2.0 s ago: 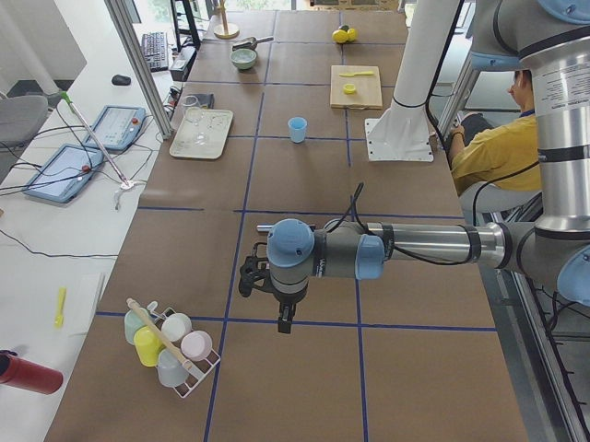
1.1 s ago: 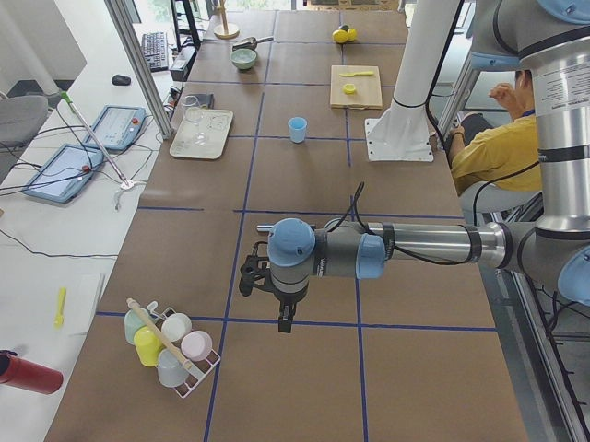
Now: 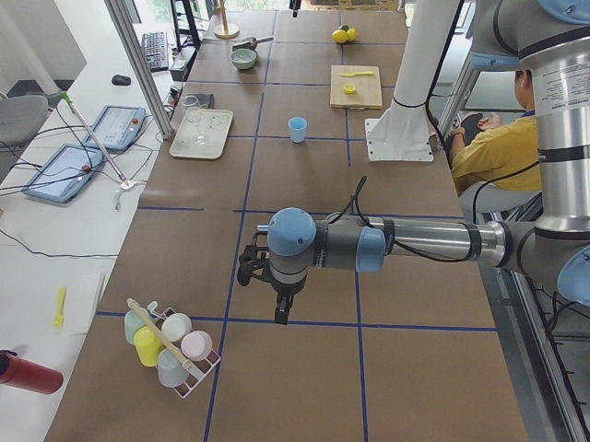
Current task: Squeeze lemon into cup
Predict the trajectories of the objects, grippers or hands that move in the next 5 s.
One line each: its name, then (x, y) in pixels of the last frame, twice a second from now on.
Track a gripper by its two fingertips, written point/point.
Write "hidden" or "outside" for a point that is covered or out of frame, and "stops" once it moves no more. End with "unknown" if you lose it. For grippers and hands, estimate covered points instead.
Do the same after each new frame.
robot's right gripper: (296, 19)/(292, 11) (312, 41)/(310, 33) (331, 69)/(330, 60) (346, 85)/(343, 75) (349, 90)/(346, 79) (350, 92)/(347, 81) (349, 94)/(346, 83) stops

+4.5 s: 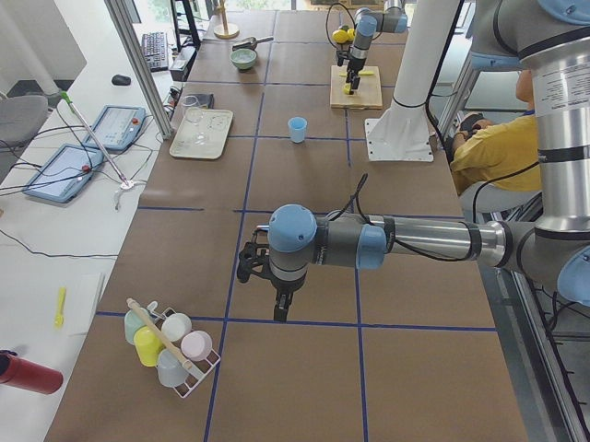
yellow lemon slice: (348, 87) (348, 87) (348, 87) (348, 87) (348, 86) (345, 86) (332, 92) (320, 98) (311, 104) (302, 109) (297, 114)
robot's right gripper: (351, 96)/(348, 85) (351, 95)/(348, 86) (351, 95)/(348, 87) (350, 93)/(348, 86) (350, 88)/(349, 84) (348, 90)/(347, 86) (342, 95)/(341, 90) (321, 99)/(321, 94) (306, 112)/(306, 108) (300, 113)/(300, 109) (298, 113)/(298, 109)

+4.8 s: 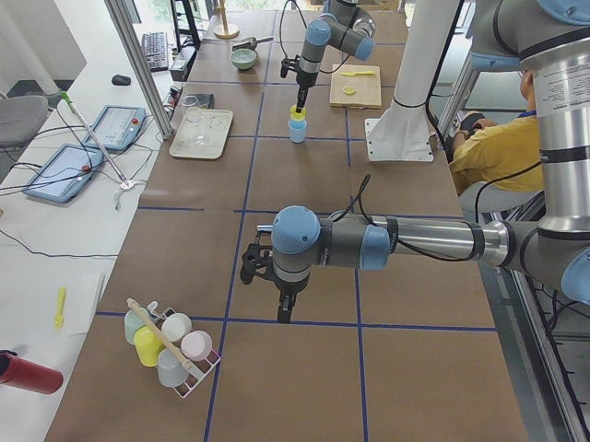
robot's left gripper: (285, 316)/(293, 282) (286, 317)/(293, 284) (286, 317)/(293, 284) (286, 317)/(293, 284) (287, 320)/(293, 286) (284, 322)/(289, 288) (278, 306)/(285, 275) (263, 291)/(274, 262) (255, 267)/(269, 243) (236, 225)/(256, 206) (224, 199)/(240, 178)
robot's right gripper: (298, 113)/(299, 109) (297, 115)/(297, 111) (296, 119)/(297, 113) (297, 120)/(299, 107) (294, 112)/(294, 99) (281, 79)/(278, 67) (283, 43)/(278, 32) (300, 12)/(296, 2) (313, 6)/outside (316, 7)/outside (318, 6)/outside

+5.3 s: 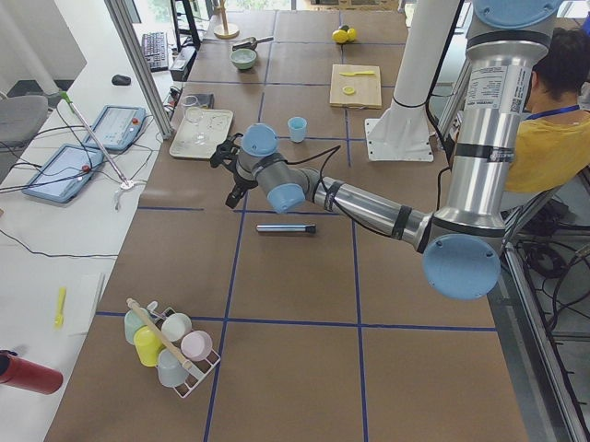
steel muddler with black tip: (286, 228) (286, 228) (286, 228) (286, 228) (286, 228) (286, 228) (284, 212) (279, 175) (278, 134) (277, 94) (282, 89)
robot's left gripper: (234, 205)/(249, 184) (251, 223)/(258, 201) (256, 238)/(261, 220) (263, 238)/(267, 221) (263, 237)/(266, 223) (264, 232)/(266, 226) (264, 222)/(266, 216) (258, 170)/(261, 164) (254, 105)/(259, 100) (257, 70)/(263, 65) (266, 72)/(272, 67)

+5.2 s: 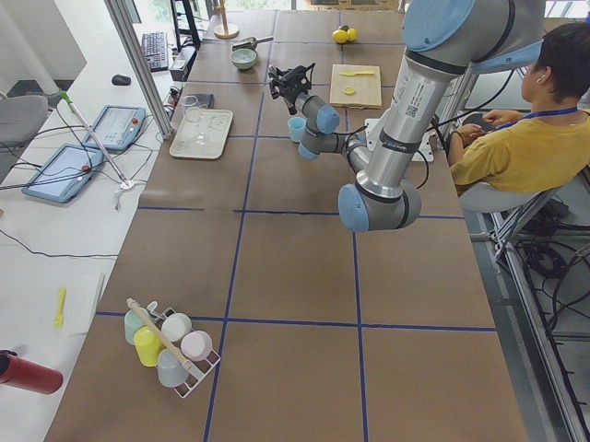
steel muddler with black tip: (284, 91) (287, 98) (290, 104) (291, 103) (292, 101) (290, 96) (287, 87) (286, 122) (285, 165) (284, 200) (286, 221)
robot's left gripper: (270, 75)/(276, 71) (274, 85)/(279, 81) (276, 88)/(282, 84) (276, 99)/(282, 95) (279, 95)/(284, 91) (277, 69)/(283, 65) (274, 66)/(279, 63) (266, 106)/(271, 103) (259, 155)/(264, 152) (260, 206)/(264, 202) (263, 226)/(264, 222)

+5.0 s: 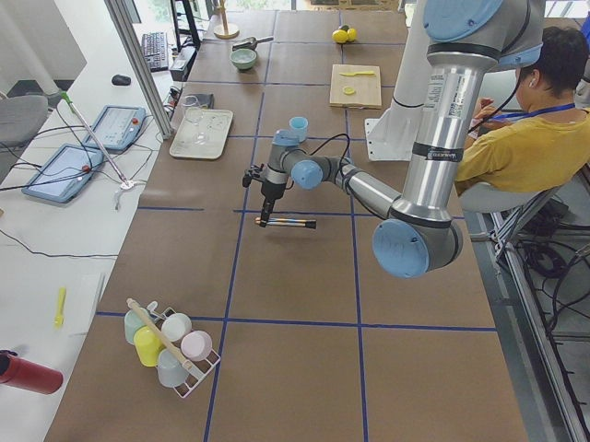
robot's left gripper: (263, 227)/(264, 222) (264, 233)/(265, 229) (262, 231)/(267, 219) (244, 218)/(255, 203) (236, 269)/(251, 246) (277, 335)/(288, 303) (280, 348)/(288, 313) (275, 335)/(281, 301) (273, 328)/(280, 294) stops

